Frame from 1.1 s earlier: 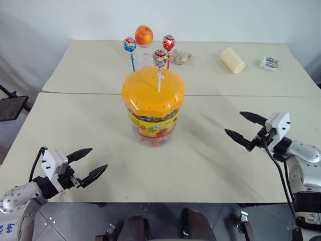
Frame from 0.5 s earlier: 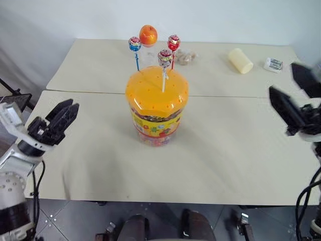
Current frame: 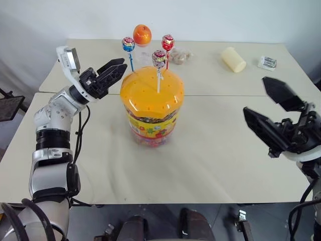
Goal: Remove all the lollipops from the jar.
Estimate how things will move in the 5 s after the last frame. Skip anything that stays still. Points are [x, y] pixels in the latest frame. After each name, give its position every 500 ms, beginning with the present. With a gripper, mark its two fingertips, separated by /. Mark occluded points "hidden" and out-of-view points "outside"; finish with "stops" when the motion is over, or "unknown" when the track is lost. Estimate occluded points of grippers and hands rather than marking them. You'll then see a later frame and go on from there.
blue lollipop: [129, 52] [132, 48] [108, 68] [72, 118] [68, 149] [67, 156] [66, 157] [64, 158] [64, 158] stops
purple lollipop with white stick: [159, 68] [163, 67] [157, 69] [152, 71] [161, 68] [166, 60] [172, 48] [178, 35] [216, 62] [235, 121] [241, 145]
red lollipop: [168, 50] [171, 49] [166, 50] [161, 50] [169, 49] [169, 49] [166, 49] [164, 49] [162, 49] [161, 48] [161, 44]
left gripper: [124, 59]/[127, 65] [135, 55]/[137, 59] [112, 73]/[113, 75] [72, 117]/[76, 120] [62, 136]/[73, 141] [62, 117]/[72, 128] [68, 99]/[75, 113] [73, 80]/[78, 98] [86, 90]/[90, 110] [94, 99]/[98, 119] [80, 81]/[86, 95]
right gripper: [263, 77]/[244, 108] [241, 88]/[226, 119] [220, 107]/[214, 141] [196, 126]/[201, 165] [195, 108]/[196, 145] [187, 82]/[185, 108] [175, 68]/[173, 83] [164, 54]/[161, 57] [204, 57]/[199, 65] [232, 86]/[224, 100] [224, 69]/[217, 84]

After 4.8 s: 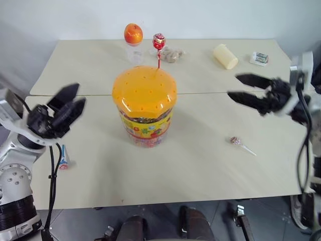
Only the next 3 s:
red lollipop: [159, 48] [163, 39] [167, 29] [187, 19] [219, 72] [252, 126] [264, 146]
left gripper: [79, 84]/[85, 98] [83, 76]/[88, 89] [86, 68]/[91, 79] [92, 67]/[96, 82] [100, 90]/[104, 108] [109, 112]/[112, 135] [107, 123]/[112, 143]
right gripper: [235, 76]/[227, 93] [207, 58]/[201, 69] [178, 39]/[175, 45] [180, 14]/[177, 18] [211, 55]/[206, 66] [242, 96]/[234, 113] [245, 97]/[238, 121]

